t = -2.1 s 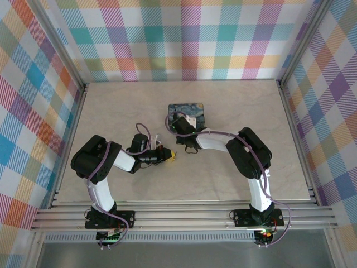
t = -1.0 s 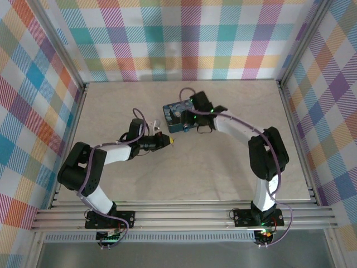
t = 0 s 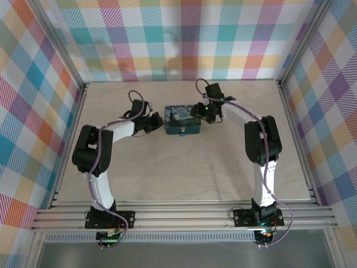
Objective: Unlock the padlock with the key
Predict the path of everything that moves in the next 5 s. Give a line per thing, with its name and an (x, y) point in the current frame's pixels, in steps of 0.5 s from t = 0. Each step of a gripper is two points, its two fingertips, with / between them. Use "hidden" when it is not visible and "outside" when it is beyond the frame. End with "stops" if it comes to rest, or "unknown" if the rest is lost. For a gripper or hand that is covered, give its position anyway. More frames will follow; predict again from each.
blue Starry Night tin box: (182, 119) (186, 132) (187, 135) (188, 135) (188, 133) (189, 131) (189, 131) (188, 130) (187, 128) (185, 129) (182, 132)
small blue padlock: (182, 132) (185, 146) (186, 149) hidden hidden hidden hidden hidden hidden hidden hidden
small silver key: hidden hidden hidden (164, 147) (164, 152) (164, 152) (165, 153) (165, 153) (165, 154) (166, 154) (168, 154)
robot's left gripper: (163, 124)/(163, 124) (166, 136)/(166, 136) (164, 139)/(164, 139) (162, 150)/(162, 150) (162, 153)/(162, 153) (163, 153)/(163, 153) (163, 154)/(163, 153) (163, 154)/(163, 154) (162, 155)/(163, 155) (162, 156)/(162, 156) (165, 153)/(166, 153)
robot's right gripper: (192, 115)/(199, 118) (196, 130)/(206, 133) (196, 131)/(207, 133) (180, 152)/(189, 153) (177, 146)/(185, 147) (181, 145)/(189, 145) (182, 145)/(191, 146) (183, 144)/(191, 144) (183, 142)/(190, 142) (185, 142)/(189, 142) (183, 145)/(186, 145)

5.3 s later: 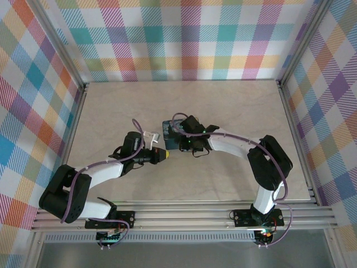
small silver key: (169, 154) (174, 153) (177, 151) (178, 150) (179, 151) (178, 154) (174, 160) stops
robot's left gripper: (168, 153)/(168, 153) (174, 155)/(174, 155) (175, 153)/(175, 153) (176, 152)/(176, 152) (177, 152)/(177, 152) (177, 154)/(177, 155) (173, 159)/(173, 159) stops

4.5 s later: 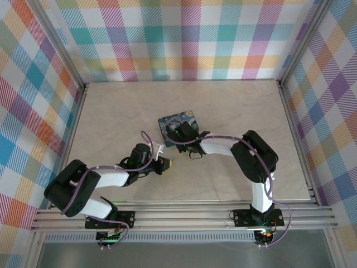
blue Starry Night tin box: (178, 129) (177, 128) (177, 128) (177, 128) (177, 127) (176, 125) (178, 127) (179, 133) (187, 137) stops
small silver key: (173, 160) (173, 160) (173, 159) (173, 159) (172, 159) (171, 160) (171, 160) (173, 159) (176, 152) (178, 151) (179, 150)
robot's left gripper: (171, 162)/(171, 162) (171, 161)/(171, 161) (172, 159)/(173, 160) (171, 160)/(172, 160) (170, 162)/(170, 162) (169, 162)/(170, 162) (169, 161)/(169, 161) (172, 159)/(172, 159) (173, 154)/(173, 154) (175, 153)/(176, 153) (177, 151)/(177, 151)

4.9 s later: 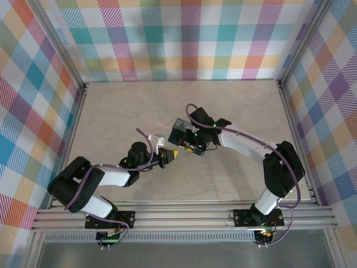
small blue padlock: hidden (184, 146) (184, 146) (184, 146) (184, 147) (184, 148) (184, 152) (184, 155) stops
small silver key: (179, 150) (180, 149) (181, 149) (182, 148) (182, 148) (183, 149) (183, 153) (183, 159) stops
robot's left gripper: (177, 152)/(177, 152) (178, 151)/(178, 151) (179, 151)/(179, 151) (179, 150)/(179, 150) (179, 150)/(179, 150) (180, 151)/(180, 151) (181, 150)/(181, 150) (181, 158)/(181, 158) stops
robot's right gripper: (181, 146)/(185, 147) (181, 145)/(185, 147) (181, 145)/(184, 147) (181, 145)/(184, 147) (181, 145)/(184, 147) (181, 147)/(184, 149) (182, 147)/(185, 149) (182, 154)/(186, 156) (184, 153)/(192, 159) (180, 152)/(187, 157) (180, 152)/(187, 157)

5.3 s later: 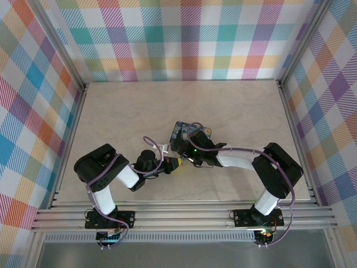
blue Starry Night tin box: (191, 140) (188, 140) (182, 139) (179, 139) (180, 140) (180, 140) (180, 140) (179, 140) (178, 138) stops

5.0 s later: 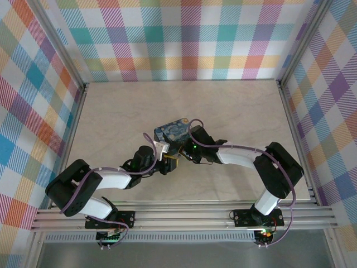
robot's right gripper: (180, 153)/(181, 153) (180, 153)/(180, 153) (179, 152)/(182, 154) (180, 153)/(186, 159) (176, 151)/(181, 156) (176, 152)/(181, 157) (177, 153)/(180, 156) (178, 153)/(180, 155) (178, 154)/(181, 156) (176, 155)/(179, 158) (175, 155)/(183, 161)

